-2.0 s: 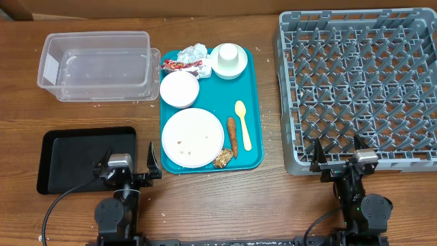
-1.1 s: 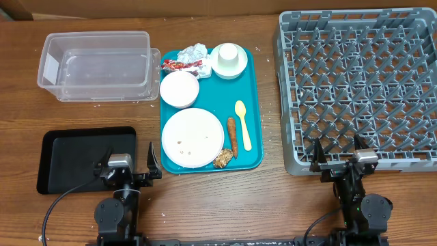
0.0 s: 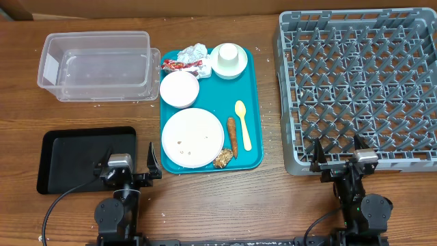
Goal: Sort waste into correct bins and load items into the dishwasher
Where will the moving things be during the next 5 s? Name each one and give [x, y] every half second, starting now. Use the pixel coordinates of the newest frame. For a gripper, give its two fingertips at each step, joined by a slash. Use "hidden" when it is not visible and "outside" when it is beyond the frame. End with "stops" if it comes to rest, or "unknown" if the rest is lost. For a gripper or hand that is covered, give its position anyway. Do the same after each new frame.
robot's left gripper: [114, 146]/[150, 144] [114, 146]/[150, 144] [114, 146]/[150, 144] [114, 146]/[150, 144] [114, 146]/[150, 144] [114, 146]/[150, 144] [114, 146]/[150, 144] [114, 146]/[150, 144] [119, 145]/[154, 144] [160, 143]/[180, 156] [145, 144]/[174, 145]

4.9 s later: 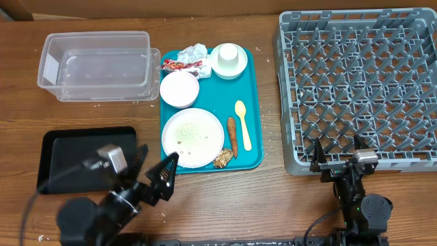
robot's left gripper: [147, 146]/[174, 151] [165, 125]/[200, 121] [206, 123]/[241, 124] [202, 129]/[235, 130] [204, 128]/[229, 130] [207, 133]/[229, 135] [208, 130]/[231, 131] [207, 133]/[228, 134] [207, 133]/[227, 135] [206, 139]/[225, 140] [208, 136]/[223, 137]

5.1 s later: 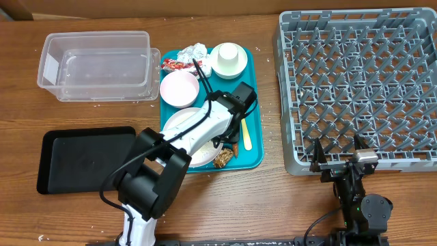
large white plate: [193, 137] [191, 137] [191, 134] [193, 126] [185, 125] [162, 127] [139, 129] [114, 137] [109, 149] stops
white rice: [192, 137] [191, 136] [191, 132] [193, 123] [185, 123] [162, 124] [139, 128] [114, 137] [109, 149] [105, 150] [101, 152]
robot's left gripper: [209, 136]/[225, 137] [216, 134]/[222, 135] [218, 136]/[218, 136] [223, 127]/[223, 127] [219, 128]/[219, 128] [205, 129]/[205, 129] [168, 114]/[168, 114] [137, 113]/[138, 113] [135, 126]/[136, 126] [132, 120]/[132, 120] [124, 120]/[124, 120]

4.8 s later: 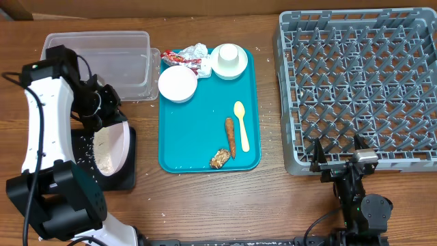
large white plate: [111, 148] [104, 145] [97, 143] [100, 141] [102, 139] [103, 136] [107, 130] [116, 119] [155, 119] [184, 122] [188, 125]
white rice: [103, 150] [97, 154] [92, 158] stops
robot's left gripper: [126, 119]/[126, 119] [117, 122]/[117, 122] [100, 121]/[100, 121] [99, 119]/[99, 119] [100, 119]/[100, 119] [101, 115]/[101, 115] [102, 118]/[102, 118] [113, 113]/[113, 113] [200, 103]/[200, 103] [216, 122]/[216, 122] [213, 128]/[221, 128]

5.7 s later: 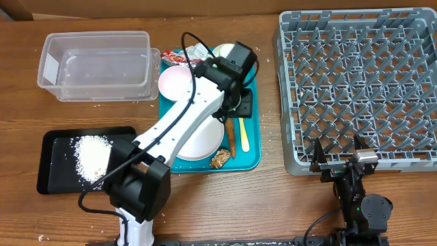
carrot: [231, 137] [231, 137] [231, 137] [231, 137] [231, 137] [231, 137] [231, 137] [231, 133] [218, 117] [157, 111] [98, 130]
robot's left gripper: [228, 113]/[246, 113] [230, 134]/[244, 133] [227, 132]/[240, 131] [226, 132]/[239, 131] [224, 134]/[238, 132] [226, 133]/[239, 131] [223, 136]/[235, 135] [227, 135]/[231, 134] [217, 114]/[221, 114] [144, 104]/[148, 102] [83, 122]/[88, 119]

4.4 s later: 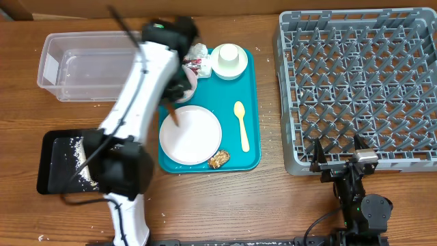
carrot: [169, 107] [110, 126] [89, 140] [94, 149] [97, 156] stops
brown food scrap: [218, 159] [218, 159] [218, 159] [218, 159] [218, 159] [218, 159] [218, 159] [218, 159] [220, 159] [223, 152] [185, 134]
robot's left gripper: [161, 104]/[166, 103] [89, 111]/[94, 108] [84, 152]/[87, 148] [88, 158]/[95, 149] [82, 153]/[91, 142] [170, 111]/[187, 107] [221, 154]/[238, 152] [218, 157]/[232, 152] [218, 161]/[229, 157] [226, 152]/[235, 150] [187, 136]/[196, 134]

